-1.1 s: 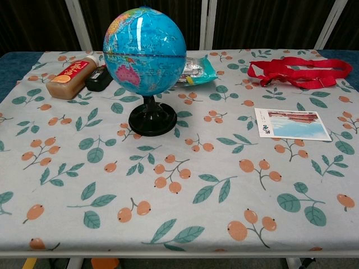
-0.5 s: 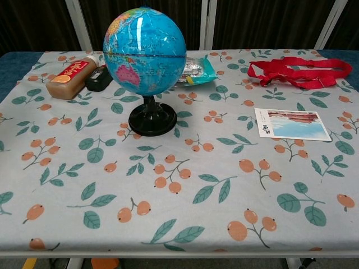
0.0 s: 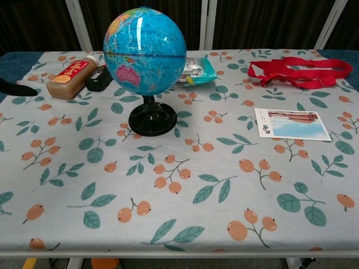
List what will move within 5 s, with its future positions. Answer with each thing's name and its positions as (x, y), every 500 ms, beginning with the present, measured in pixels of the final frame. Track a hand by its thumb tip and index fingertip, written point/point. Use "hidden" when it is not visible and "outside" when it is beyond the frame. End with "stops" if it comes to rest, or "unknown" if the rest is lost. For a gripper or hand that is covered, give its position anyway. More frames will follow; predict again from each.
five-fingered robot hand: (36, 93)/(70, 0) (102, 99)/(150, 8) (98, 105)/(145, 18) (80, 103)/(121, 17) (47, 90)/(80, 4) (91, 93)/(136, 2) (98, 99)/(145, 12) (73, 91)/(111, 8) (53, 84)/(86, 1) (87, 90)/(128, 2) (98, 95)/(143, 11)

